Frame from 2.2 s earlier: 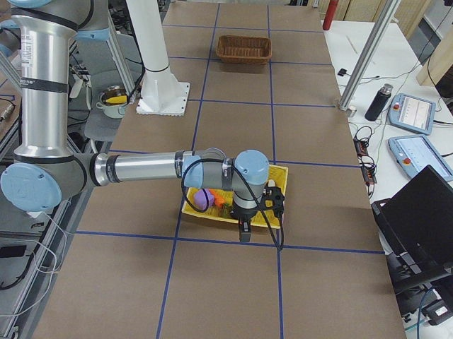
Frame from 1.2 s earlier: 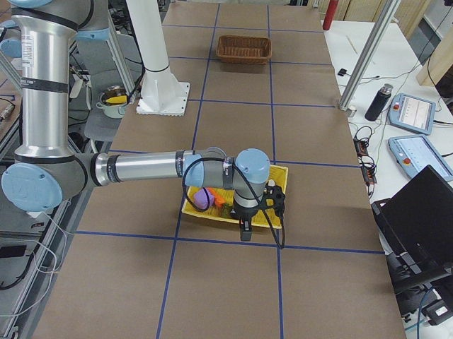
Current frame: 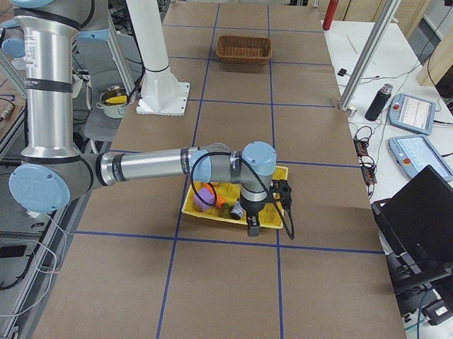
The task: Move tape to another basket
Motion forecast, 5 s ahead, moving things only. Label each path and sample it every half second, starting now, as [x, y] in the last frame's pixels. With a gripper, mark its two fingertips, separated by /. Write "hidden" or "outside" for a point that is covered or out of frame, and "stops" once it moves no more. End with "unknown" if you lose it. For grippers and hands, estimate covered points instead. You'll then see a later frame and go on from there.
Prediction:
robot's right gripper: [248, 209]/[251, 233] [253, 204]/[257, 227] [256, 188]/[262, 212] [256, 178]/[270, 196] [251, 174]/[267, 189] [249, 179]/[265, 194] [247, 179]/[262, 193] [245, 181]/[259, 195] [245, 182]/[258, 196] [244, 185]/[256, 197] [244, 188]/[253, 198]

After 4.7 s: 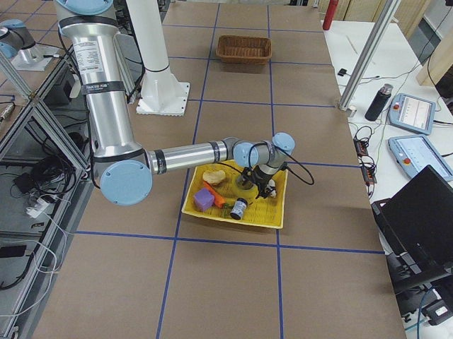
yellow tape roll: [245, 185] [243, 184] [245, 177] [258, 156] [272, 134] [279, 113] [272, 93] [264, 78] [254, 65] [244, 53] [239, 48]
robot's left gripper: outside/[255, 1] outside/[255, 1] outside/[256, 1] outside outside outside/[285, 1] [283, 14]/[285, 11] [271, 38]/[277, 31] [258, 49]/[264, 38] [254, 50]/[262, 37] [251, 44]/[261, 29]
robot's right gripper: [244, 186]/[256, 198] [246, 190]/[251, 196] [252, 180]/[255, 184] [261, 157]/[264, 161] [275, 135]/[277, 139] [279, 119]/[280, 124] [273, 100]/[273, 105] [260, 86]/[260, 90] [250, 68]/[249, 73] [240, 59]/[240, 64] [235, 58]/[235, 62]

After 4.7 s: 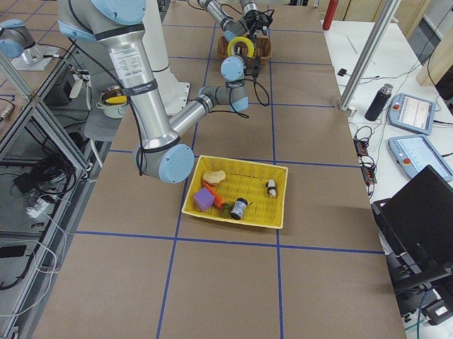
yellow tape roll: [241, 49] [239, 48] [237, 47] [235, 45] stops
robot's left gripper: [253, 49]/[262, 35] [249, 44]/[259, 29] [242, 48]/[253, 33] [239, 47]/[250, 32] [236, 45]/[246, 30] [235, 44]/[245, 29] [235, 44]/[244, 30] [236, 44]/[243, 33] [236, 43]/[242, 34] stops
robot's right gripper: [239, 59]/[238, 63] [235, 57]/[234, 62] [235, 56]/[235, 61] [235, 57]/[234, 61] [233, 55]/[233, 60] [231, 52]/[231, 56] [231, 53]/[231, 58] [231, 53]/[231, 58] [231, 53]/[231, 58] [232, 52]/[231, 58] [232, 47]/[231, 64]

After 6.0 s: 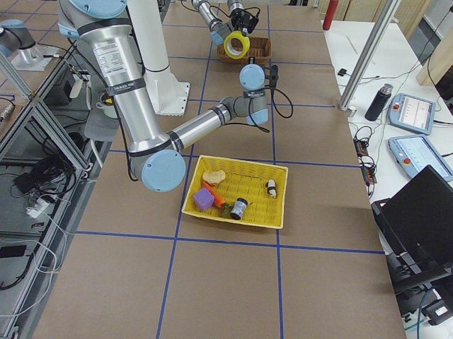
yellow tape roll: [236, 45] [257, 41] [264, 33] [270, 26] [263, 33] [255, 40] [250, 44] [248, 46] [246, 48] stops
robot's left gripper: [239, 41]/[242, 37] [258, 38]/[259, 34] [276, 30]/[277, 29] [270, 28]/[271, 29] [259, 30]/[259, 32] [254, 41]/[254, 43] [249, 50]/[250, 53] [248, 45]/[249, 53] [255, 21]/[254, 30] outside/[256, 7] outside
robot's right gripper: [250, 64]/[248, 85] [276, 83]/[277, 104] [298, 106]/[301, 129] [309, 143]/[317, 163] [291, 169]/[301, 188] [277, 177]/[285, 197] [272, 179]/[280, 199] [269, 176]/[277, 196] [264, 176]/[271, 197] [264, 181]/[270, 202] [256, 198]/[262, 221]

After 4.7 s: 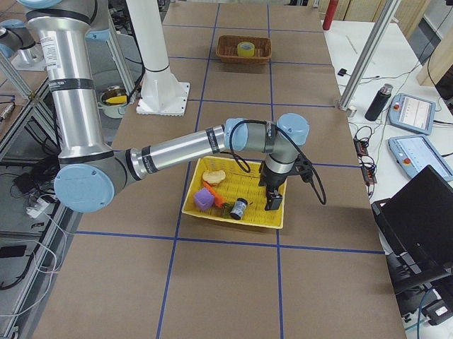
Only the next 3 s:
robot's right gripper: [262, 186]/[268, 208] [254, 203]/[260, 227] [246, 222]/[251, 247] [249, 222]/[253, 247] stops

